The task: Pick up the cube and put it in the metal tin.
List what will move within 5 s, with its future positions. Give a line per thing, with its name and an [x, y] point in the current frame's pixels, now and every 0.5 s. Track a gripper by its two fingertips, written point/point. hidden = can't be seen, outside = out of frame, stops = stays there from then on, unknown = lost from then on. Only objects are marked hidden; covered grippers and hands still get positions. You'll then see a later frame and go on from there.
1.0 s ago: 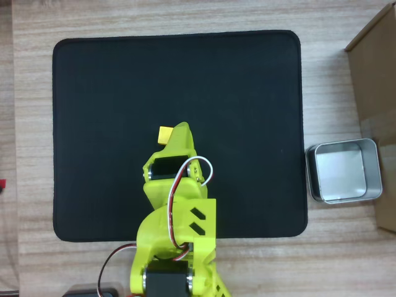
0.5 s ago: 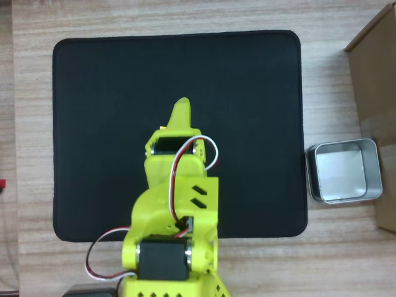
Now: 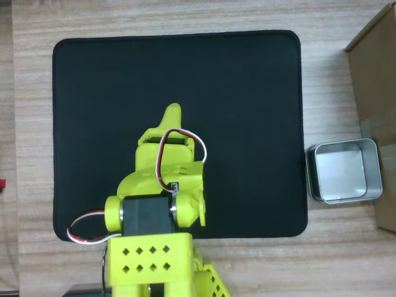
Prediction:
yellow cube: hidden hidden hidden hidden [209, 124] [310, 159] [352, 166] hidden [346, 187] stops
gripper: [173, 155]/[176, 112] [171, 155]/[174, 117] [172, 161]/[175, 137] [175, 142]/[176, 133] [200, 124]/[197, 115] [320, 160]/[323, 150] [368, 168]/[370, 158] [353, 160]/[363, 129] [278, 74]/[284, 53] [189, 96]/[187, 88] [183, 130]/[183, 130]

